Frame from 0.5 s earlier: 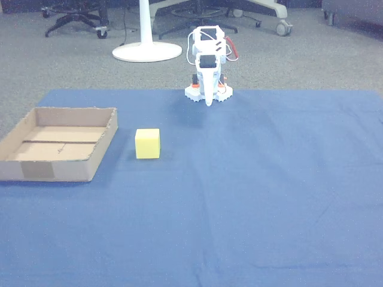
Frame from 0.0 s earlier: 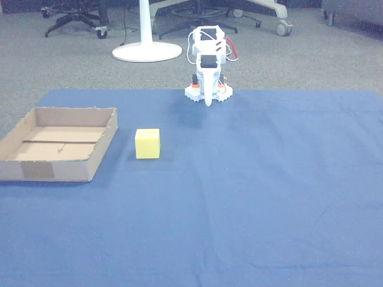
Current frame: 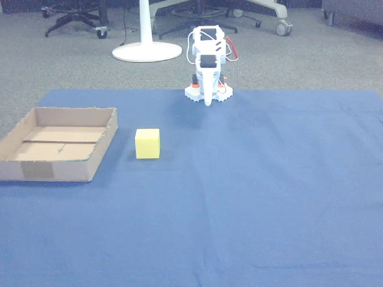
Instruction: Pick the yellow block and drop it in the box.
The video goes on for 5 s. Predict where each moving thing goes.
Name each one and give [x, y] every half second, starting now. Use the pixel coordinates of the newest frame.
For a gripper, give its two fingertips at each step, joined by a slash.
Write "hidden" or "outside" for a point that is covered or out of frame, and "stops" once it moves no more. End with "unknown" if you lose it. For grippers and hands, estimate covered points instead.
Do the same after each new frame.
yellow block: [148, 143] [148, 143] [148, 143] [148, 143] [145, 135] [116, 76] [79, 116] [67, 134] stops
white robot gripper: [208, 105]/[208, 103] [185, 117]/[187, 115] [163, 130]/[166, 127] [142, 141]/[147, 137] [142, 140]/[147, 133] [110, 76]/[121, 77] [71, 118]/[83, 118] [82, 89]/[98, 98] [193, 104]/[195, 104] [207, 105]/[207, 103] [209, 105]/[209, 103]

